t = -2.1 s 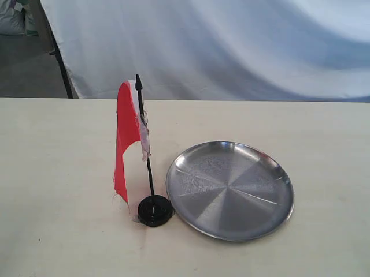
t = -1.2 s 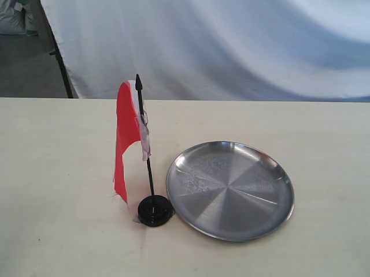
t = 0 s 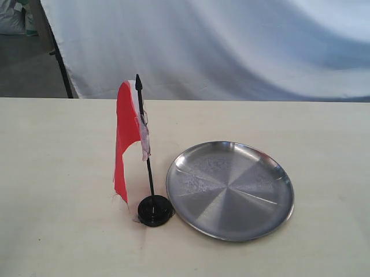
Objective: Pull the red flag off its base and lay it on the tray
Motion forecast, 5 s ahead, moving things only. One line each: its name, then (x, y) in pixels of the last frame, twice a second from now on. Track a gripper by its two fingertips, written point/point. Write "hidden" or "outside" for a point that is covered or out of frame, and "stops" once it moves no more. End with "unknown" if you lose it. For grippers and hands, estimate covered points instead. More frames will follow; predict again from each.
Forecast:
robot's right gripper: outside outside outside outside (237, 150)/(237, 150) (200, 152)/(200, 152) (174, 165)/(194, 153) (149, 198)/(166, 177) (148, 177)/(154, 171) (144, 180)/(146, 178) (142, 183)/(144, 181)

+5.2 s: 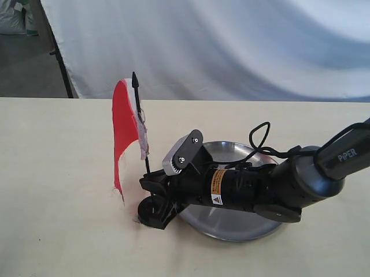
red flag on black pole: (129, 135) (129, 134) (128, 135) (124, 137) (122, 139) (123, 128) (148, 105) (201, 111) (247, 133) (241, 153) (238, 170)
robot's right gripper: (142, 184)/(144, 181) (143, 182)/(145, 180) (141, 186)/(143, 184) (144, 178)/(146, 177) (140, 182)/(142, 180) (136, 177)/(137, 175) (137, 157)/(139, 155) (186, 127)/(188, 128) (205, 165)/(206, 166) (193, 176)/(209, 187) (177, 189)/(190, 200)

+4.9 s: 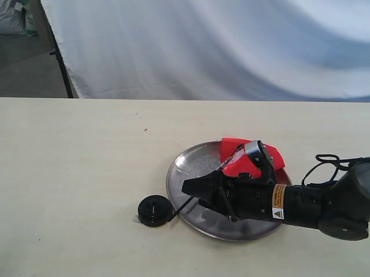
robot's right gripper: (183, 186)/(199, 198) (177, 195)/(177, 195) (214, 138)/(214, 138) (320, 147)/(320, 147) outside outside outside outside outside outside outside

